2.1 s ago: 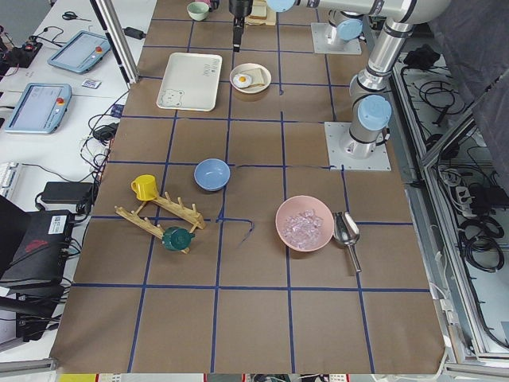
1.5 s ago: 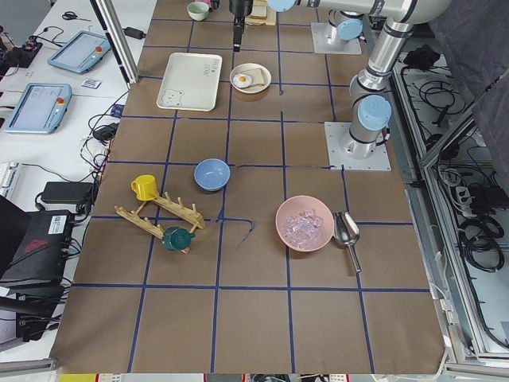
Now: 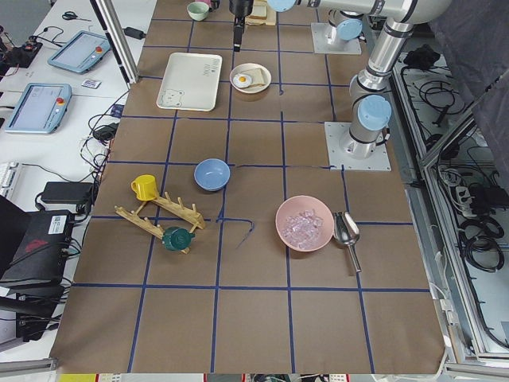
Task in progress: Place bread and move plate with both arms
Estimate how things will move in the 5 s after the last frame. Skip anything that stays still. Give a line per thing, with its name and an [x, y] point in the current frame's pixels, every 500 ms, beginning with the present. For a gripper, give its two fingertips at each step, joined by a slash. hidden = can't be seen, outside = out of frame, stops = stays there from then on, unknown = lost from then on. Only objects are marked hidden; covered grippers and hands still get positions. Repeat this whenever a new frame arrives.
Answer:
robot's right gripper: outside outside outside outside [253, 11]/outside [255, 18]/[256, 6] [256, 19]/[256, 7] [257, 19]/[257, 8] [258, 18]/[258, 12] [258, 14]/[258, 13] [253, 0]/outside

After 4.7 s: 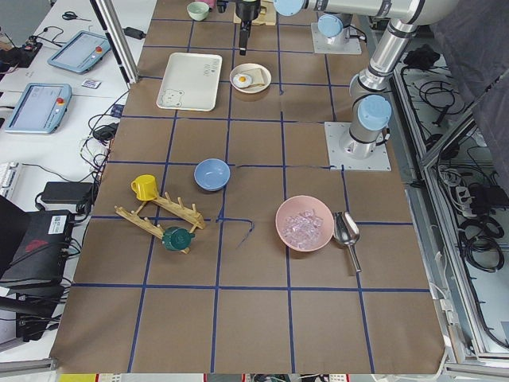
bread slice with brown crust: [254, 10] [249, 14] [247, 25] [246, 40] [245, 54] [246, 57] [246, 59] [247, 63] [248, 68] [249, 73] [249, 76]
robot's right gripper: [257, 10]/[257, 9] outside [246, 17]/[247, 16] [247, 45]/[248, 44] [251, 54]/[251, 53] [250, 59]/[250, 57] [251, 61]/[252, 59] [253, 64]/[254, 61] [253, 68]/[255, 57] [243, 62]/[248, 49] [227, 27]/[229, 15]

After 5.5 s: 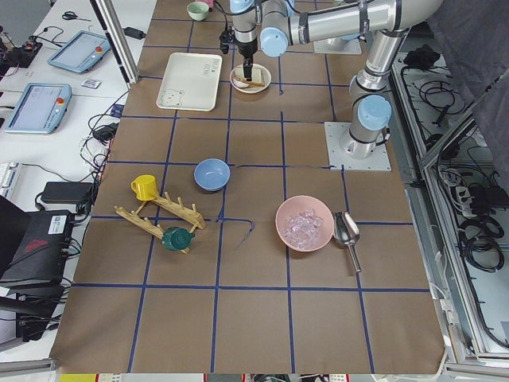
round cream plate: [251, 78] [251, 78] [251, 78] [251, 77] [249, 76] [235, 75] [221, 74] [209, 74] [203, 75] [198, 77] [193, 78]
robot's left gripper: [251, 85]/[251, 68] [254, 95]/[252, 78] [253, 99]/[250, 83] [253, 95]/[252, 88] [253, 92]/[253, 91] [246, 90]/[246, 89] [229, 86]/[228, 85] [206, 87]/[206, 86] [200, 94]/[200, 93] [199, 94]/[199, 93] [202, 89]/[197, 75]

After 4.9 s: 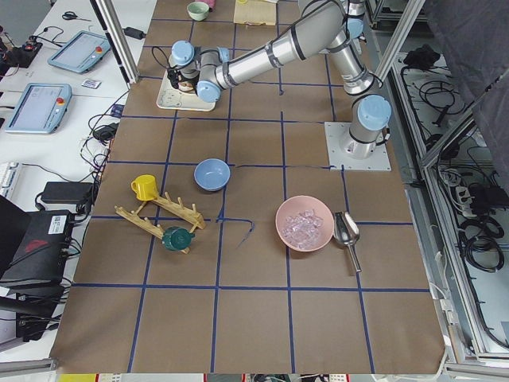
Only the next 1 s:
robot's left gripper: [199, 93]/[196, 83] [215, 72]/[209, 53] [245, 56]/[237, 39]

